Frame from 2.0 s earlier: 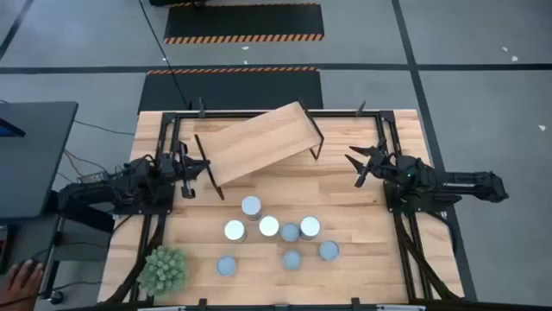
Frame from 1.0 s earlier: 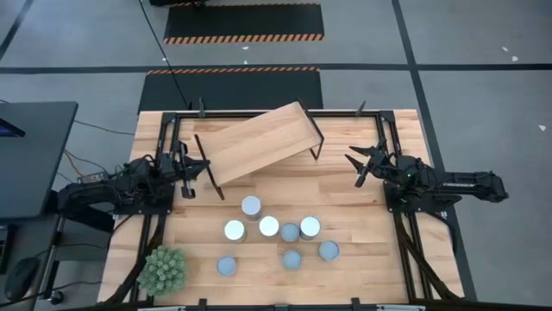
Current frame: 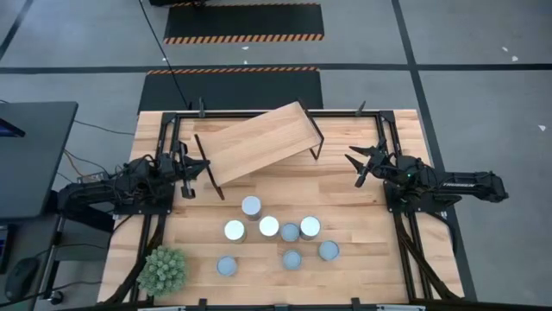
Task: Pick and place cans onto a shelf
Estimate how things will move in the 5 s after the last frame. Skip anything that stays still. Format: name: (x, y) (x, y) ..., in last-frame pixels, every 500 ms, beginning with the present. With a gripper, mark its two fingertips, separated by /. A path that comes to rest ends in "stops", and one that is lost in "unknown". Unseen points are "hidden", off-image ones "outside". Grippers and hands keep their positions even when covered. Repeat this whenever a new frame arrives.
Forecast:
robot's left gripper: (210, 161)/(210, 162) (209, 161)/(208, 162) (209, 162)/(208, 162) (197, 158)/(195, 159) (200, 159)/(198, 161) (222, 185)/(220, 187) (230, 196)/(228, 199) (231, 213)/(231, 216) (234, 227)/(233, 234) (234, 233)/(232, 242) (227, 236)/(226, 246)
robot's right gripper: (345, 154)/(349, 146) (347, 150)/(351, 143) (352, 142)/(351, 142) (360, 141)/(355, 142) (370, 144)/(363, 143) (355, 157)/(351, 155) (339, 167)/(337, 163) (326, 176)/(325, 170) (318, 198)/(315, 191) stops

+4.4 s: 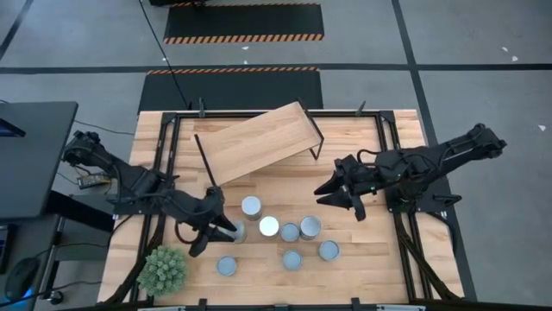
green-labelled tin can: (235, 232) (235, 232) (235, 232) (235, 232) (235, 232) (236, 233) (234, 233) (234, 232) (236, 225) (236, 216) (235, 222)
robot's left gripper: (236, 232)/(234, 241) (229, 238)/(227, 248) (218, 223)/(220, 232) (222, 220)/(226, 226) (226, 218)/(231, 223) (226, 223)/(231, 228) (230, 227)/(230, 227) (231, 222)/(231, 222) (232, 216)/(232, 216) (234, 206)/(234, 206) (226, 210)/(226, 210)
robot's right gripper: (316, 201)/(314, 192) (318, 201)/(316, 192) (317, 193)/(318, 184) (317, 193)/(318, 184) (317, 192)/(317, 183) (317, 192)/(317, 183) (317, 192)/(317, 183) stops

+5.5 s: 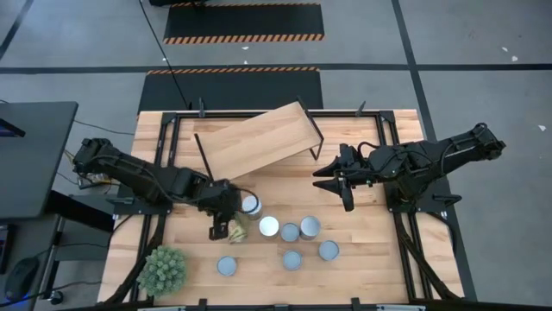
green-labelled tin can: (235, 228) (224, 233) (214, 238) (221, 231) (233, 221) (248, 157) (255, 135) stops
robot's left gripper: (235, 218)/(235, 221) (229, 231)/(217, 246) (226, 232)/(209, 245) (223, 233)/(208, 244) (233, 212)/(226, 229) (248, 150)/(251, 168) (256, 126)/(261, 141) (261, 127)/(268, 140) (260, 129)/(269, 144) (253, 122)/(264, 140) (246, 123)/(256, 141)
robot's right gripper: (313, 184)/(313, 175) (312, 183)/(313, 174) (312, 181)/(313, 173) (312, 181)/(313, 173) (310, 176)/(311, 169) (283, 169)/(285, 161) (276, 147)/(279, 140) (277, 138)/(280, 132) (276, 140)/(280, 134) stops

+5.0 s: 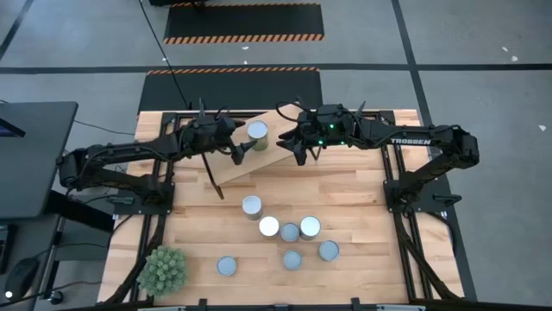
green-labelled tin can: (258, 136) (258, 136) (260, 136) (263, 137) (265, 138) (266, 139) (266, 139) (268, 138) (275, 131) stops
robot's left gripper: (246, 123)/(256, 141) (237, 118)/(247, 137) (240, 111)/(251, 129) (247, 99)/(258, 118) (241, 129)/(245, 149) (244, 145)/(249, 162) (244, 138)/(252, 154) (246, 128)/(256, 144) (255, 112)/(266, 128) (252, 110)/(260, 125) (261, 130)/(268, 144)
robot's right gripper: (276, 143)/(279, 137) (281, 142)/(285, 135) (281, 142)/(285, 136) (283, 145)/(287, 139) (285, 148)/(288, 141) (281, 146)/(284, 140) (282, 143)/(285, 137) (282, 143)/(285, 136) (283, 137)/(287, 131) (286, 136)/(291, 130) (287, 137)/(292, 132)

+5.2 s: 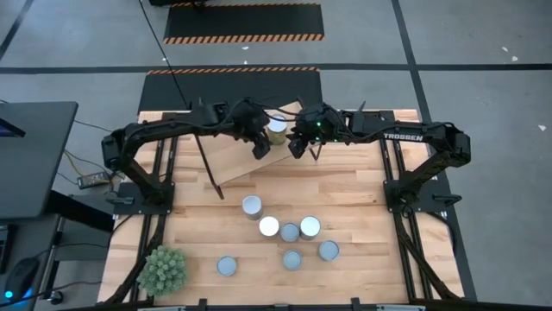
green-labelled tin can: (277, 130) (283, 120) (287, 112) (288, 110) (289, 109) (289, 109) (289, 109) (290, 106) stops
robot's left gripper: (265, 131)/(272, 143) (274, 119)/(282, 129) (270, 106)/(278, 115) (268, 106)/(275, 117) (271, 101)/(278, 112) (269, 92)/(277, 103) (274, 105)/(279, 117) (277, 97)/(282, 110) (278, 98)/(284, 110) (272, 114)/(275, 128) (270, 153)/(272, 171)
robot's right gripper: (286, 136)/(291, 130) (290, 127)/(295, 121) (293, 118)/(299, 113) (299, 120)/(304, 115) (299, 112)/(304, 107) (298, 109)/(304, 104) (297, 114)/(302, 109) (298, 107)/(303, 101) (297, 109)/(302, 103) (306, 125)/(311, 119) (308, 146)/(311, 139)

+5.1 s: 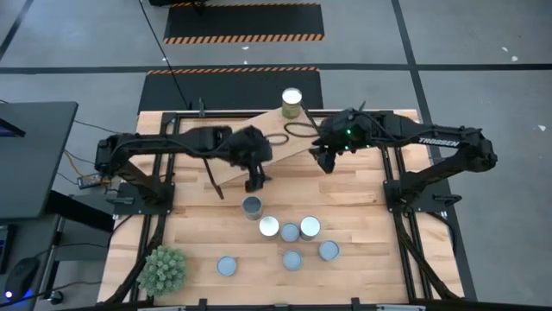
silver-topped tin can: (252, 207) (252, 207) (252, 207) (252, 207) (252, 207) (252, 207) (252, 207) (252, 207) (253, 204) (255, 197) (259, 190)
robot's left gripper: (270, 160)/(272, 180) (260, 188)/(261, 211) (248, 195)/(248, 219) (255, 191)/(246, 212) (261, 187)/(252, 210) (263, 192)/(250, 213) (258, 191)/(247, 212) (259, 192)/(247, 212) (259, 194)/(248, 214) (259, 197)/(248, 215) (257, 198)/(251, 214)
robot's right gripper: (309, 152)/(312, 145) (312, 173)/(315, 165) (314, 184)/(317, 175) (315, 182)/(318, 174) (314, 178)/(318, 170) stops

